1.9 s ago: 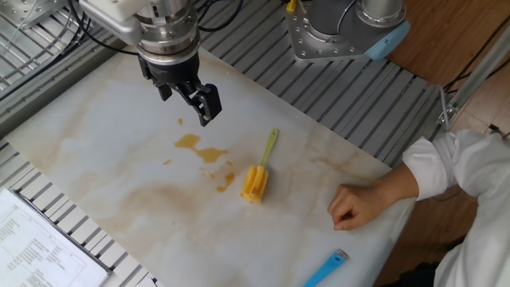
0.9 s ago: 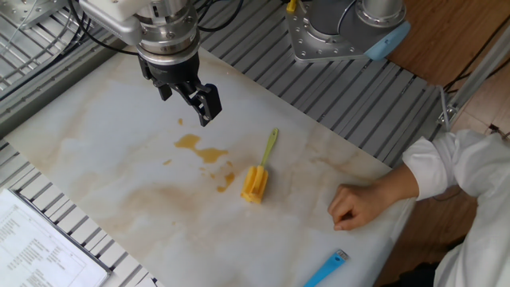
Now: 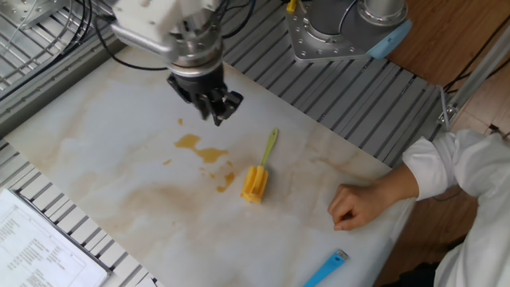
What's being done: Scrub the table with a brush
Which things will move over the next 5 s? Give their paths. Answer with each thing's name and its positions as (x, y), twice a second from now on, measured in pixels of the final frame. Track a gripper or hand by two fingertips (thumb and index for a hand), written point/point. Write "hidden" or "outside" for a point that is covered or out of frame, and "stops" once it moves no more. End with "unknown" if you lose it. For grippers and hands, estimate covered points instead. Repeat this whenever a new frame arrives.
gripper: (218, 120)/(207, 115) (240, 125)/(219, 119) (241, 125)/(221, 119) (239, 127)/(219, 121) (228, 109)/(207, 103) (224, 104)/(204, 98) (233, 125)/(213, 117) (246, 131)/(224, 123) (258, 156)/(233, 147) (259, 173)/(233, 163) (262, 171)/(235, 160)

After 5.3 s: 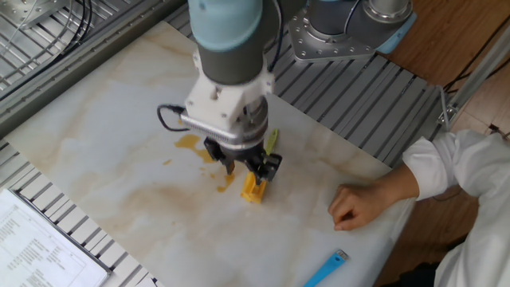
yellow sponge brush with green handle: (260, 169) (260, 169) (259, 168) (258, 166) (259, 161) (255, 161) (257, 164) (261, 167) (253, 159) (246, 152) (239, 147)
gripper: (260, 183)/(233, 172) (265, 191)/(233, 180) (266, 193)/(240, 185) (252, 187)/(252, 186) (254, 181)/(253, 181) (249, 184)/(248, 184) (248, 185)/(248, 184) (255, 189)/(254, 189) (243, 177)/(242, 177) (238, 170)/(237, 170) (231, 166)/(230, 166)

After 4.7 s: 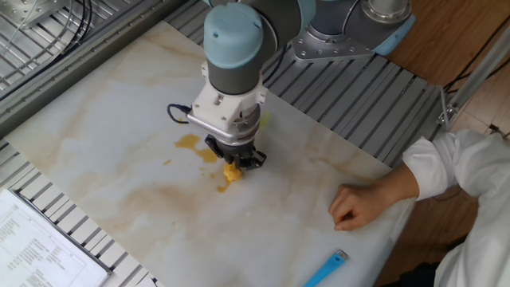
yellow sponge brush with green handle: (245, 151) (234, 145) (213, 129) (201, 119) (189, 109) (186, 103) (205, 118) (196, 113) (197, 113) (205, 114) (206, 114)
human hand: (335, 229)/(338, 222) (335, 229)/(338, 222) (331, 222)/(333, 215) (312, 188)/(310, 180) (266, 145)/(261, 136) (200, 101)/(195, 93) (221, 114)/(217, 106) (213, 111)/(209, 104) (214, 113)/(211, 106) (221, 117)/(218, 106) (224, 118)/(219, 105)
gripper: (237, 169)/(236, 169) (223, 162)/(222, 161) (200, 142)/(199, 142) (196, 136)/(195, 135) (171, 120)/(171, 120) (179, 123)/(178, 123) (202, 140)/(201, 139) (183, 130)/(183, 130) (187, 127)/(187, 127) (199, 131)/(198, 131) (205, 135)/(204, 135)

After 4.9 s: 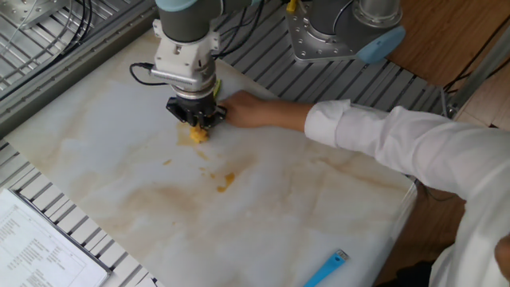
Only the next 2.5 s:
yellow sponge brush with green handle: (207, 114) (204, 112) (201, 109) (205, 112) (215, 118) (225, 124)
human hand: (223, 118)/(219, 105) (225, 116)/(218, 103) (227, 114)/(216, 101) (250, 131)/(239, 121) (286, 162)/(278, 155) (323, 192)/(316, 189)
gripper: (201, 132)/(200, 132) (204, 138)/(203, 138) (187, 125)/(186, 125) (197, 127)/(197, 127) (215, 136)/(214, 136) (217, 140)/(217, 140)

